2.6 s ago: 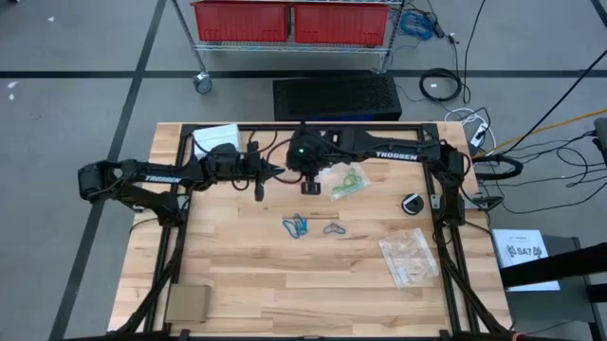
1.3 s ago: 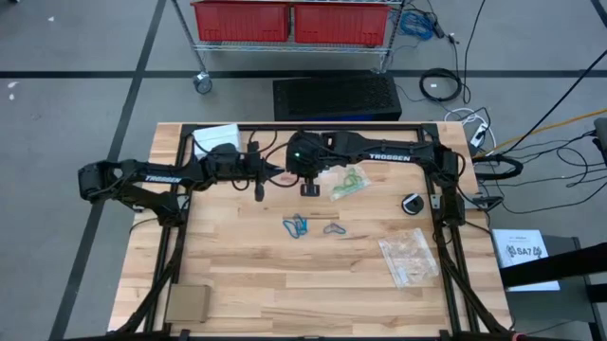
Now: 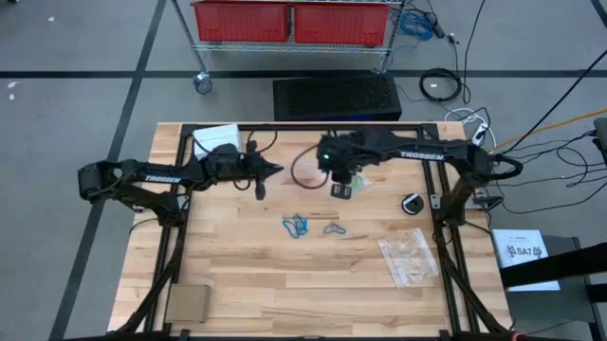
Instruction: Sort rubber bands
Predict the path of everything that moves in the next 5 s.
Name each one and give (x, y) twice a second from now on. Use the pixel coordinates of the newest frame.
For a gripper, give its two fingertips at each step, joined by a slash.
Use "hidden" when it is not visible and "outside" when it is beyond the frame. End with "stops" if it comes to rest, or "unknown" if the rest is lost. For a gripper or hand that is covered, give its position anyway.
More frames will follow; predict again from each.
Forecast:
clear bag with red rubber bands: (302, 174) (300, 180) (300, 188) (294, 187) (289, 186) (287, 186) (286, 187) (285, 186) (284, 183) stops
robot's left gripper: (283, 168)/(283, 168) (282, 168)/(282, 168) (282, 184)/(282, 188) (279, 178)/(281, 187) (275, 191)/(276, 195) (277, 208)/(277, 208) (279, 181)/(280, 181) (265, 184)/(265, 184) (272, 197)/(272, 197) (280, 194)/(280, 194) (279, 193)/(279, 193)
robot's right gripper: (334, 175)/(335, 170) (334, 195)/(334, 195) (323, 206)/(324, 203) (322, 210)/(324, 203) (315, 207)/(316, 207) (310, 175)/(310, 175) (312, 193)/(312, 193) (311, 197)/(311, 197) (306, 175)/(306, 175) (300, 190)/(303, 188) (294, 184)/(299, 182)

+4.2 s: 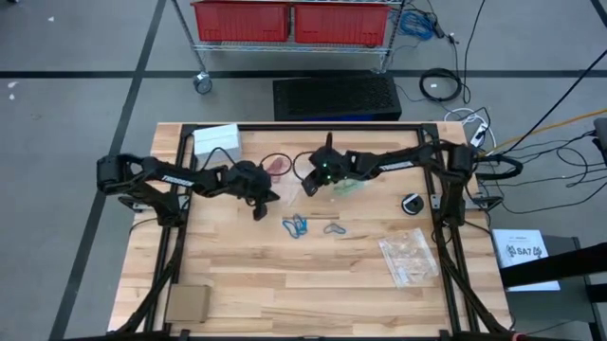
clear bag with red rubber bands: (284, 181) (285, 180) (284, 177) (291, 183) (295, 188) (295, 193) (296, 192) (296, 191) (296, 189) (296, 187) (297, 184)
robot's left gripper: (279, 198)/(279, 199) (279, 194)/(279, 194) (279, 190)/(279, 191) (278, 168)/(278, 169) (284, 172)/(284, 179) (294, 173)/(294, 181) (287, 172)/(287, 179) (292, 176)/(292, 183) (293, 175)/(293, 177) (294, 171)/(294, 172) (294, 170)/(294, 170)
robot's right gripper: (306, 179)/(306, 179) (297, 189)/(303, 188) (297, 179)/(297, 179) (306, 178)/(306, 178) (314, 181)/(314, 181) (314, 183)/(314, 183) (314, 182)/(314, 182) (315, 182)/(315, 182) (315, 182)/(315, 182) (318, 181)/(319, 178) (306, 175)/(307, 167)

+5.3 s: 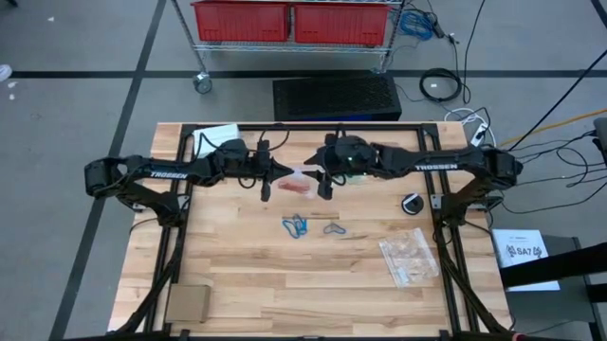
clear bag with red rubber bands: (298, 183) (297, 184) (296, 185) (297, 183) (295, 188) (295, 187) (294, 186) (294, 186) (295, 189) (284, 187) (282, 183)
robot's left gripper: (293, 171)/(293, 171) (293, 172)/(293, 172) (293, 172)/(293, 172) (293, 171)/(293, 171) (293, 174)/(293, 174) (293, 173)/(293, 173) (293, 171)/(293, 171) (292, 169)/(292, 169) (289, 169)/(289, 169) (268, 164)/(269, 164) (262, 155)/(266, 162)
robot's right gripper: (303, 172)/(304, 164) (298, 174)/(300, 166) (299, 170)/(299, 170) (303, 172)/(303, 170) (298, 177)/(299, 169) (297, 173)/(297, 172) (304, 178)/(305, 178) (322, 186)/(322, 186) (329, 183)/(329, 182) (328, 184)/(331, 174) (347, 195)/(351, 184)

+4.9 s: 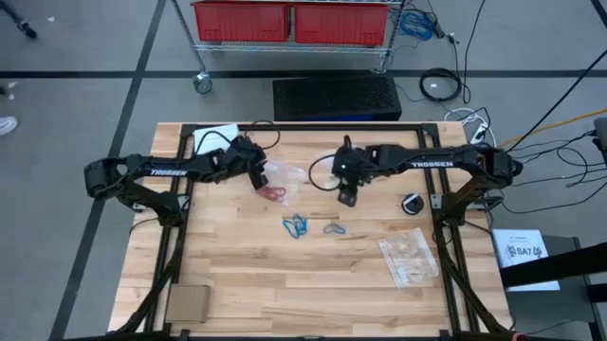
empty clear zip bag: (409, 258) (409, 258) (409, 258) (405, 254) (360, 226) (335, 211) (330, 211) (329, 212) (331, 207) (328, 205) (325, 204)
robot's left gripper: (262, 155)/(266, 162) (268, 161)/(271, 169) (271, 166)/(274, 174) (276, 161)/(279, 170) (291, 189)/(288, 199) (300, 197)/(298, 208) (307, 205)/(304, 216) (305, 216)/(304, 217) (305, 203)/(305, 203) stops
robot's right gripper: (338, 189)/(342, 178) (370, 243)/(377, 232) (382, 257)/(390, 249) (386, 253)/(386, 252) (347, 226)/(347, 226) (321, 216)/(321, 216) (319, 217)/(319, 217) (319, 217)/(319, 217) (319, 213)/(320, 207) (311, 205)/(313, 196) (309, 203)/(310, 200)

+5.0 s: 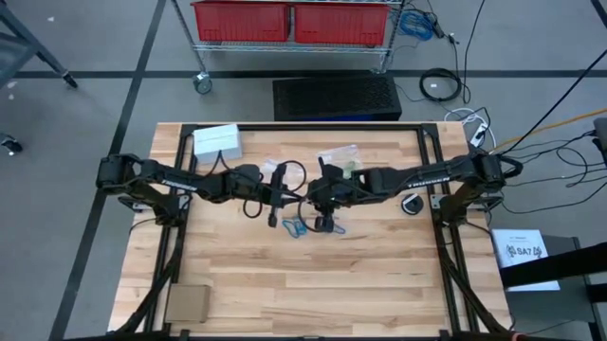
robot's left gripper: (305, 199)/(305, 199) (305, 192)/(305, 192) (311, 199)/(309, 206) (315, 200)/(314, 203) (315, 199)/(315, 199) (315, 193)/(315, 193) (314, 188)/(314, 188) stops
robot's right gripper: (309, 203)/(310, 200) (323, 206)/(323, 205) (316, 205)/(317, 204) (317, 205)/(317, 204) (321, 205)/(321, 204) (329, 206)/(330, 205) (335, 204)/(335, 203) (351, 207)/(352, 206) (353, 211)/(356, 203) (332, 196)/(333, 195) (331, 191)/(331, 191)

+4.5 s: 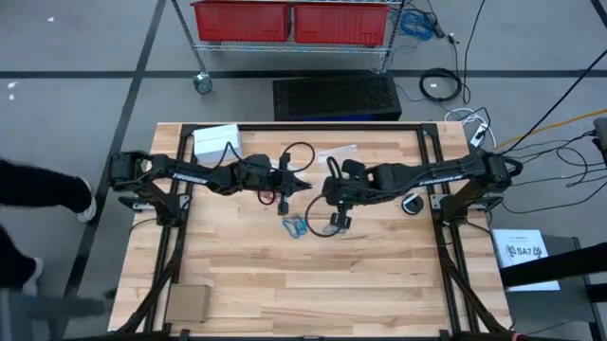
empty clear zip bag: (331, 203) (329, 203) (327, 203) (326, 203) (326, 203) (324, 203) (322, 201) (321, 199) stops
robot's right gripper: (332, 196)/(333, 195) (331, 191)/(331, 191) (331, 190)/(331, 190) (332, 186)/(332, 186) (331, 184)/(331, 184) (328, 194)/(328, 194) (327, 186)/(327, 186) (319, 197)/(321, 189) (317, 195)/(317, 195) (314, 194)/(317, 187) (319, 192)/(325, 179)

